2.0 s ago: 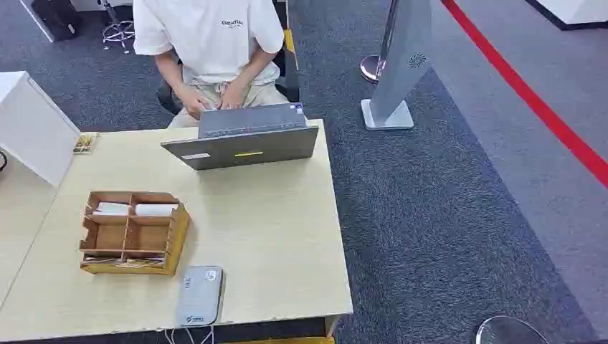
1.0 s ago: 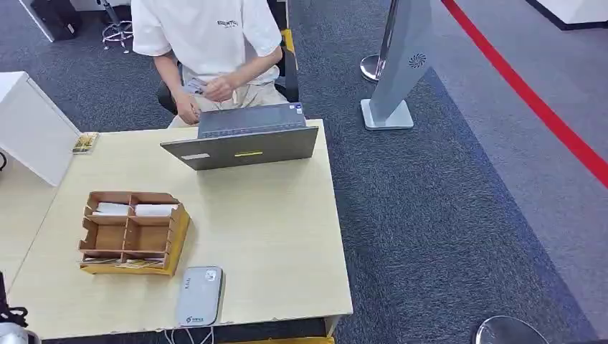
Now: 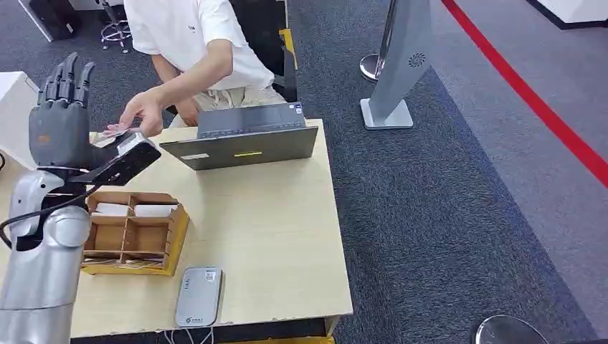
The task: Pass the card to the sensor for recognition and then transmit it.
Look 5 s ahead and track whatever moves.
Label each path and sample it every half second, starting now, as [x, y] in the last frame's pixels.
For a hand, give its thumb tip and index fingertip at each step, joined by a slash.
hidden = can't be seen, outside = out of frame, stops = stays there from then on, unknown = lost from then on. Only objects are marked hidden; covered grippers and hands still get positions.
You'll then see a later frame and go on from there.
white ID card: [109, 136] [113, 125] [116, 118] hidden [168, 193] [174, 215] [183, 251] [192, 288] [196, 290] [156, 223] [88, 151]
robot hand: [122, 139]/[91, 64] [117, 129]/[107, 92] [116, 127]/[117, 112] [117, 134]/[118, 121] [148, 177]/[151, 166] [169, 219]/[174, 209] [179, 254]/[184, 246] [189, 289]/[195, 282] [191, 292]/[197, 285] [148, 231]/[153, 222] [85, 162]/[85, 149]
human hand on the left: [199, 113]/[196, 124] [199, 114]/[196, 124] [200, 109]/[199, 118] [205, 95]/[208, 103] [211, 92]/[214, 101] [214, 94]/[215, 104] [215, 99]/[212, 109] [216, 104]/[209, 113] stops
human hand on the right: [121, 126]/[130, 133] [123, 120]/[126, 127] [145, 110]/[146, 119] [198, 93]/[201, 106] [211, 89]/[213, 102] [222, 78]/[223, 89] [237, 60]/[238, 70] [253, 43]/[254, 50] [248, 43]/[251, 52] [249, 42]/[252, 51] [258, 50]/[261, 61]

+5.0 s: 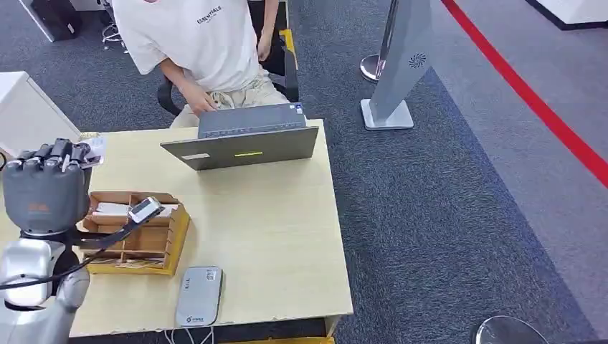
white ID card: [88, 151] [86, 139] [106, 137] [142, 142] [171, 146] stops
robot hand: [85, 162]/[85, 149] [79, 150]/[79, 136] [94, 161]/[95, 139] [123, 187]/[126, 153] [150, 217]/[154, 172] [168, 259]/[171, 213] [170, 281]/[163, 229] [160, 286]/[149, 231] [148, 287]/[134, 232] [144, 283]/[129, 227] [145, 275]/[131, 218]
human hand on the left: [214, 105]/[208, 115] [211, 108]/[204, 120] [207, 108]/[200, 121] [203, 106]/[197, 119] [200, 105]/[195, 119] [203, 110]/[198, 123] [209, 109]/[202, 121] stops
human hand on the right: [258, 50]/[261, 61] [141, 100]/[135, 106] [113, 120]/[106, 126] [145, 119]/[141, 129] [180, 114]/[179, 127] [227, 92]/[226, 102] [256, 57]/[258, 67] [259, 51]/[263, 61] [258, 53]/[263, 63] stops

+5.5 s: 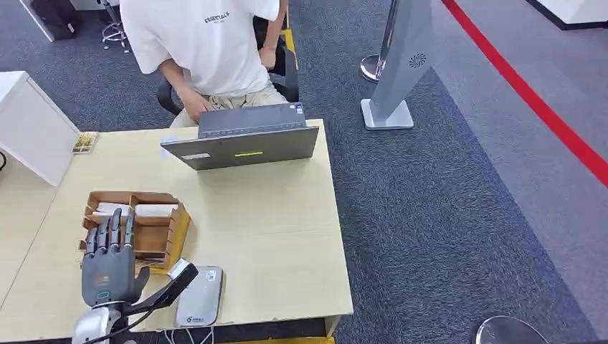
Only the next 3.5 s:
yellow card: [136, 263] [139, 260] [142, 257] [143, 255] [138, 202] [144, 177] [154, 158] [163, 140]
robot hand: [146, 267]/[132, 209] [145, 264]/[137, 227] [144, 261]/[142, 245] [144, 258]/[143, 247] [139, 208]/[140, 194] [113, 179]/[107, 150] [82, 157]/[67, 109] [51, 134]/[26, 67]
human hand on the left: [211, 107]/[203, 120] [210, 109]/[203, 121] [208, 110]/[202, 121] [208, 110]/[202, 122] [206, 110]/[200, 122] [204, 110]/[198, 123] [202, 111]/[197, 123] [199, 111]/[196, 123]
human hand on the right: [260, 58]/[266, 67] [267, 78]/[272, 87] [273, 99]/[279, 106] [275, 102]/[280, 110] [220, 92]/[219, 104] [198, 99]/[196, 110] [183, 110]/[183, 119] [169, 120]/[170, 128]

